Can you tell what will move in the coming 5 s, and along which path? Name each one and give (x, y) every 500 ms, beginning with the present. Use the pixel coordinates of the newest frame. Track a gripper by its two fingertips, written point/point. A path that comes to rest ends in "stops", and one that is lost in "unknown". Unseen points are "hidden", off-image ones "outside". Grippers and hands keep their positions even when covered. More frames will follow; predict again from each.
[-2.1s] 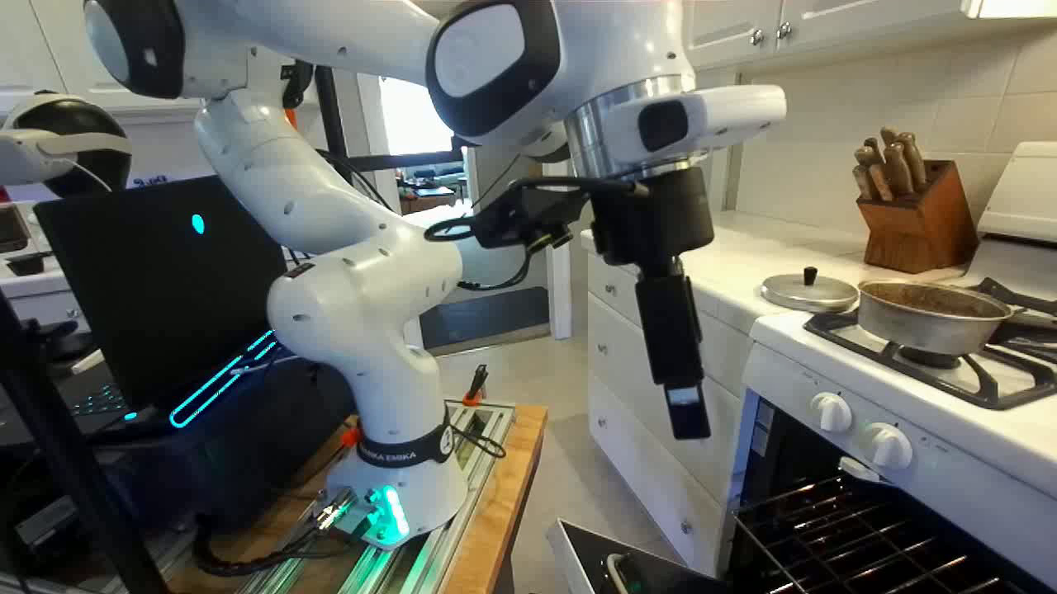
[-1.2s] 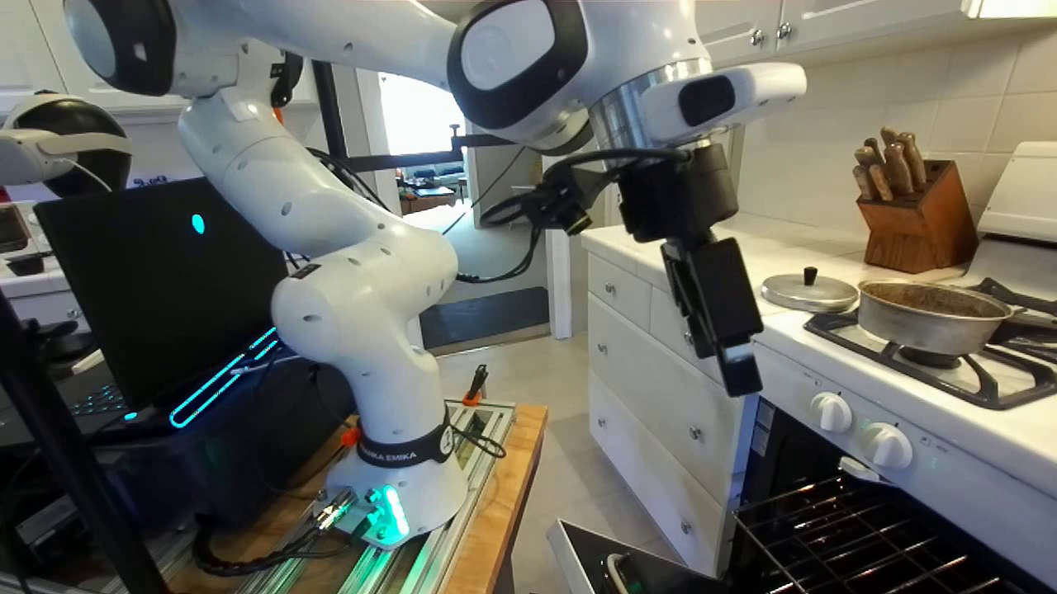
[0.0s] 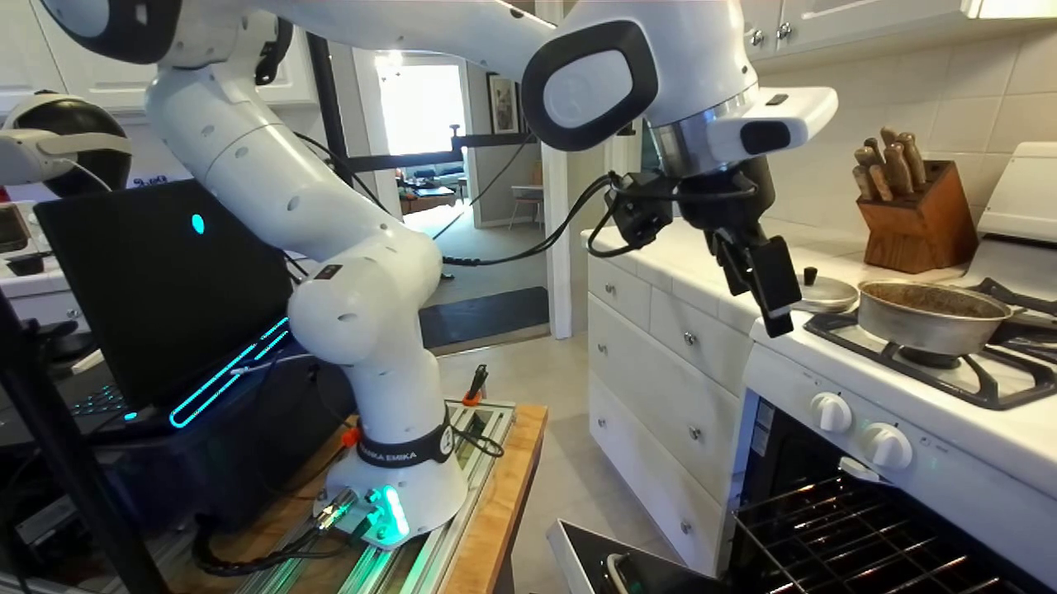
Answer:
gripper: (781, 332)/(745, 295) (791, 315)/(776, 276) (824, 307)/(814, 267) (854, 307)/(837, 269) (880, 311)/(861, 273) (895, 320)/(887, 280) (888, 327)/(889, 287) (900, 333)/(899, 295) (907, 333)/(906, 307) (911, 328)/(911, 324) (912, 327)/(912, 325)

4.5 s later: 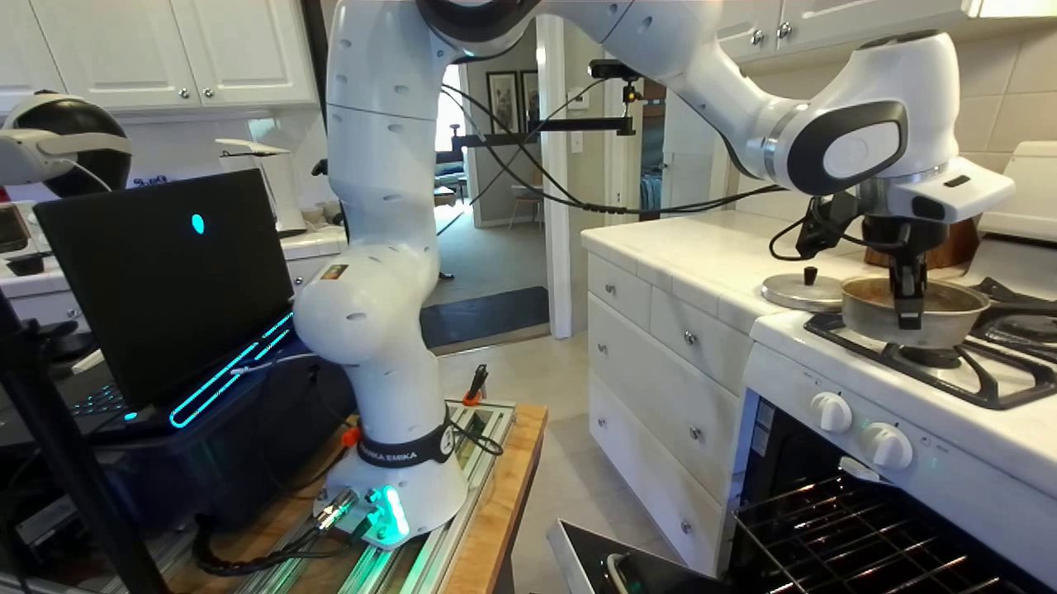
metal pan with black handle: (922, 310) (926, 311) (930, 312) (919, 329) (912, 360) (891, 399) (885, 432) (880, 461) (891, 498) (909, 537) (918, 564)
gripper: (912, 328)/(912, 324) (912, 327)/(912, 325) (923, 324)/(924, 321) (901, 339)/(902, 337) (867, 369)/(870, 367) (828, 405)/(832, 402) (814, 442)/(818, 439) (810, 469)/(815, 467) (827, 504)/(831, 502) (853, 545)/(857, 542) (870, 586)/(874, 583)

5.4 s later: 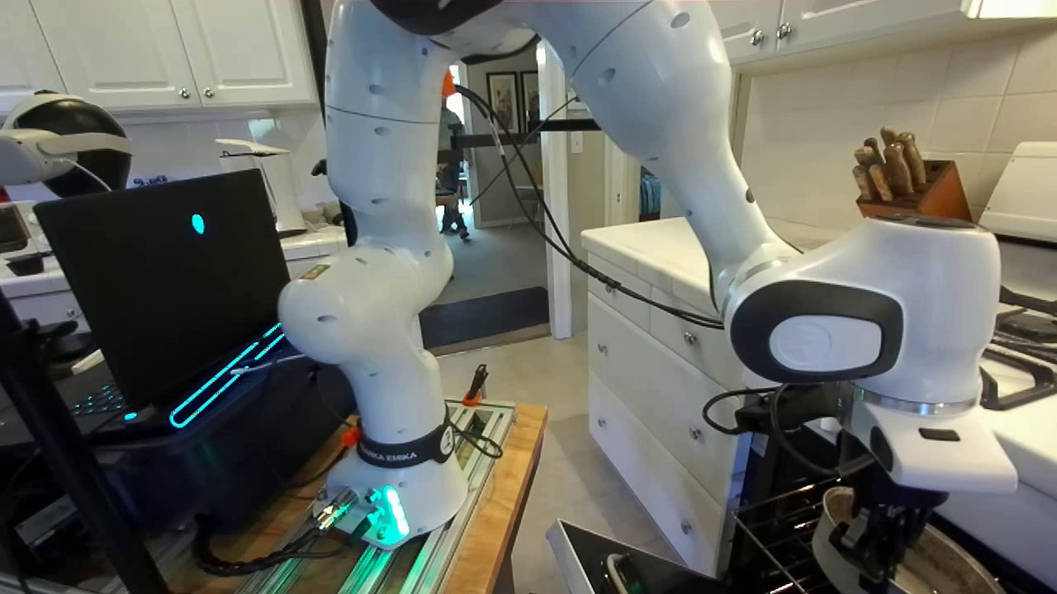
metal pan with black handle: (913, 571) (909, 574) (907, 577) (912, 580) (918, 584) (925, 588) (929, 590) (933, 592) hidden hidden hidden
gripper: (874, 592)/(877, 589) outside/(875, 592) outside outside outside outside outside outside outside outside outside

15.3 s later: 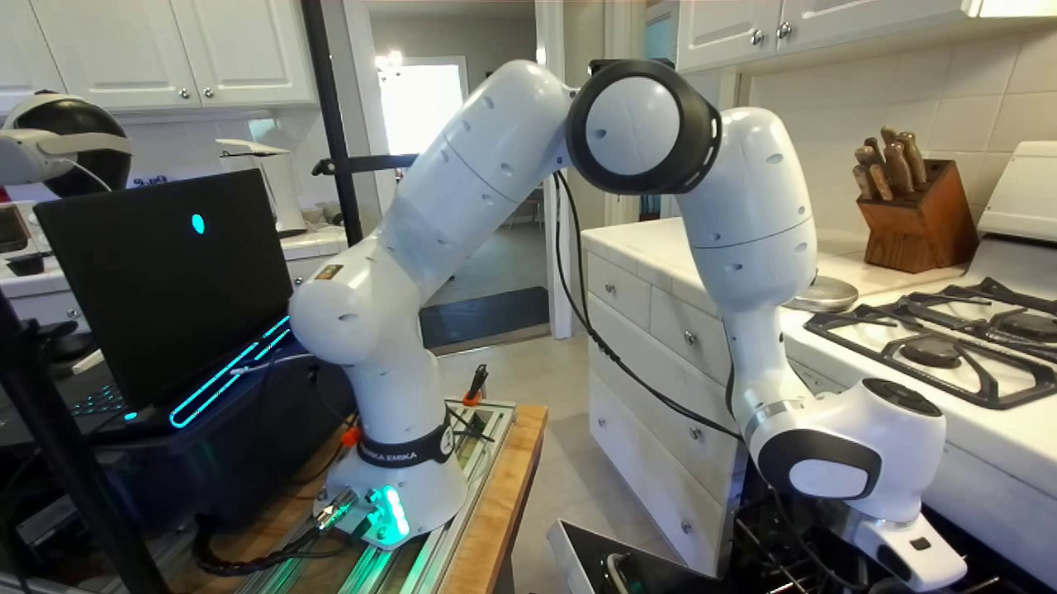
wire oven rack: (869, 546) (869, 546) (869, 546) (869, 546) (870, 545) (875, 542) (878, 541) (881, 540) (887, 538) (897, 536) (908, 535)

